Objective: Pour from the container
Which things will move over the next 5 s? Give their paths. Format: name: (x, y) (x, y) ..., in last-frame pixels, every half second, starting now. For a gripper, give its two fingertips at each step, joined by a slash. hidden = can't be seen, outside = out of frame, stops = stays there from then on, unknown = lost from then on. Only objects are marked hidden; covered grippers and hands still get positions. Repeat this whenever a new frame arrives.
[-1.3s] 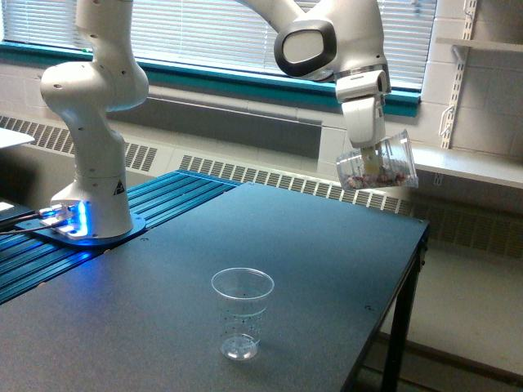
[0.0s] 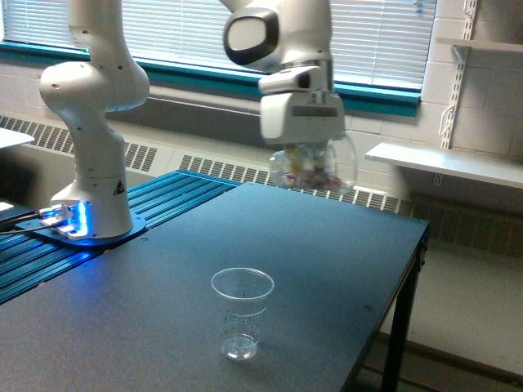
clear plastic cup: (314, 165) (268, 174) (242, 187) (230, 198) (225, 210) (229, 215) (235, 218) (241, 220) (245, 222) (247, 223) (249, 221)
red and white wrapped candies: (311, 180) (265, 188) (239, 199) (226, 207) (222, 215) (226, 222) (232, 228) (238, 234) (242, 331) (243, 341) (243, 341)
gripper: (311, 169)/(313, 169) (262, 177)/(265, 176) (234, 188)/(238, 187) (222, 196)/(227, 195) (216, 206)/(221, 205) (225, 210)/(230, 210) (232, 213)/(237, 212) (234, 213)/(238, 213) (238, 214)/(243, 213) (240, 214)/(244, 213) (244, 212)/(248, 212)

